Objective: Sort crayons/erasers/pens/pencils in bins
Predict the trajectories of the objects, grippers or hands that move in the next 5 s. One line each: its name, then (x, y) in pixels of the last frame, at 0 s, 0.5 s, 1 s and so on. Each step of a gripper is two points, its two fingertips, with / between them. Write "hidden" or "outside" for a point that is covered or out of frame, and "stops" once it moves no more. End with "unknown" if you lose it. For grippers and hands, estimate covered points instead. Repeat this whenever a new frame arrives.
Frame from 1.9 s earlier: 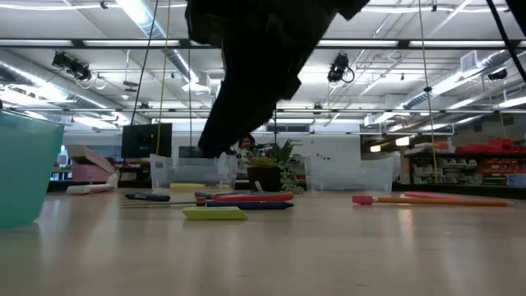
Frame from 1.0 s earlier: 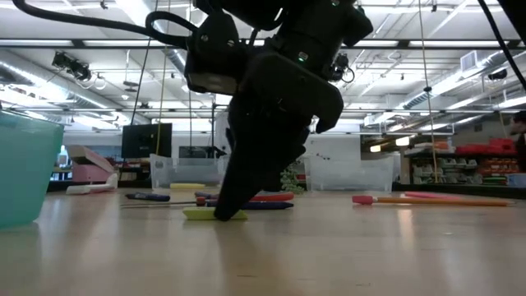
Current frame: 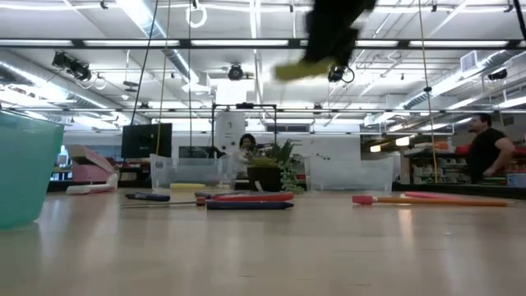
yellow eraser: (305, 69) (456, 8) hidden hidden hidden hidden hidden hidden hidden hidden hidden
robot's left gripper: outside outside outside outside outside (243, 75)/(252, 61) (254, 136)/(262, 130) (259, 135)/(272, 124) (270, 119)/(291, 103) (265, 146)/(285, 138) (262, 159)/(281, 152)
robot's right gripper: (313, 61)/(312, 72) outside outside outside outside outside outside outside outside outside outside

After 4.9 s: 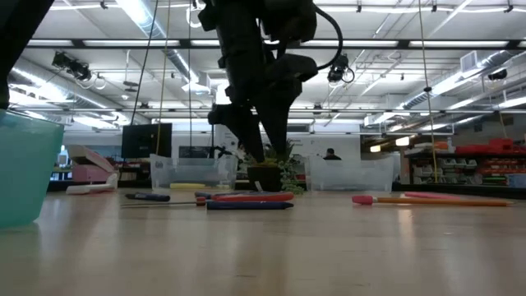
red-handled scissors: (220, 199) (220, 199) (220, 199) (222, 198) (223, 198) (220, 194) (232, 122) (194, 41) (143, 19) (82, 37) (30, 53)
robot's left gripper: (262, 159)/(282, 152) (253, 175)/(271, 172) (245, 181)/(270, 179) (249, 197)/(275, 198) (259, 199)/(276, 199) (260, 196)/(267, 195) (265, 127)/(272, 124) (228, 51)/(235, 45) outside (10, 13)/(23, 11) (41, 63)/(57, 64)
robot's right gripper: outside outside outside outside outside outside/(417, 6) (407, 2)/(411, 13) (413, 3)/(415, 15) (414, 3)/(416, 15) (414, 2)/(416, 15) outside/(423, 13)

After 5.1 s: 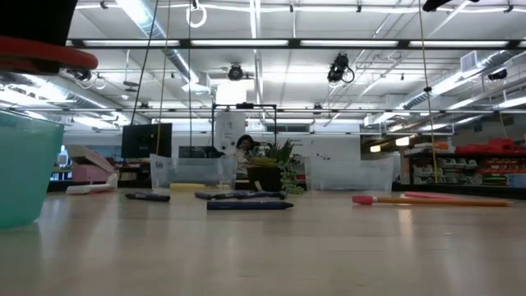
red-handled scissors: (26, 54) (14, 69) (10, 114) stops
dark blue crayon: (146, 196) (146, 196) (146, 196) (146, 196) (146, 196) (146, 196) (146, 196) (146, 196) (145, 196) (145, 196) (156, 185)
robot's left gripper: (32, 63)/(51, 64) (4, 60)/(21, 62) outside (110, 43)/(134, 40) (199, 63)/(198, 56) (180, 119)/(175, 112) (141, 160)/(125, 156) (154, 170)/(133, 169) (153, 189)/(134, 190) (150, 197)/(138, 197) (149, 195)/(147, 195)
robot's right gripper: outside/(425, 11) outside/(428, 7) outside/(429, 7) outside/(429, 7) outside/(429, 7) outside/(421, 8) (394, 2)/(404, 14) (389, 14)/(402, 26) stops

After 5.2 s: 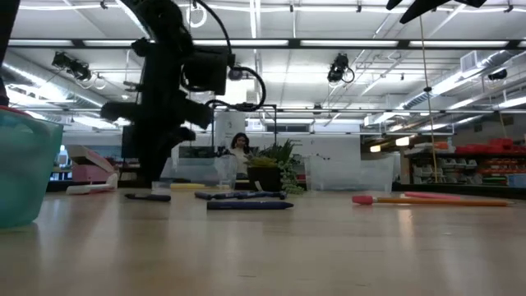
dark blue crayon: (161, 180) (173, 161) (186, 141) (194, 146) (198, 155) (197, 162) (196, 174) (197, 184) stops
robot's left gripper: (154, 179)/(152, 179) (189, 139)/(189, 139) (186, 138)/(186, 137) (198, 139)/(199, 139) (202, 152)/(204, 150) (196, 163)/(197, 162) (194, 178)/(194, 178) (205, 155)/(206, 154) (217, 63)/(217, 62) outside outside
robot's right gripper: (388, 10)/(401, 23) (388, 11)/(401, 23) (385, 9)/(398, 22) (386, 10)/(398, 22) (380, 15)/(394, 26) (376, 18)/(390, 30) (376, 20)/(390, 31) (377, 20)/(391, 31) (320, 13)/(328, 28) (252, 47)/(256, 57) (260, 124)/(260, 129)

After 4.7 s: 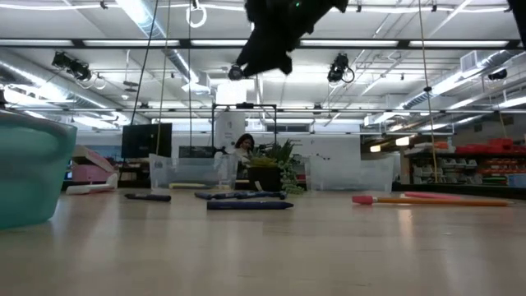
dark blue crayon: (278, 195) (278, 195) (278, 195) (283, 195) (287, 195) (302, 169) (319, 138) (329, 128) (332, 164) (334, 187) (334, 187)
robot's right gripper: (237, 64)/(242, 75) (278, 152)/(285, 156) (278, 179)/(295, 183) (275, 187)/(291, 189) (282, 196)/(296, 197) (297, 196)/(298, 196) (310, 127)/(311, 127) (341, 135)/(342, 135) (284, 113)/(295, 120) (269, 170)/(285, 175) (268, 186)/(282, 190)

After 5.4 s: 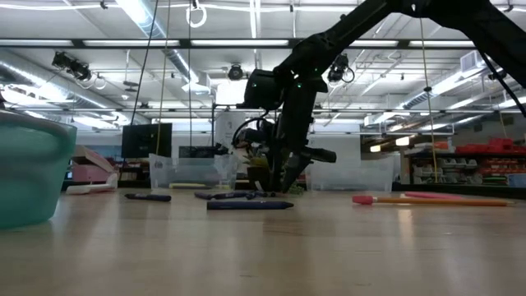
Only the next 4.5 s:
dark blue crayon: (270, 194) (273, 194) (276, 194) (279, 194) (294, 194) (308, 194) (320, 194) (323, 194) stops
robot's right gripper: (273, 189)/(283, 192) (269, 188)/(279, 190) (265, 187)/(275, 190) (280, 194)/(290, 196) (294, 195)/(302, 196) (310, 195)/(311, 195) (318, 141)/(318, 142) (321, 171)/(327, 171) (322, 193)/(328, 192) (325, 198)/(327, 198)

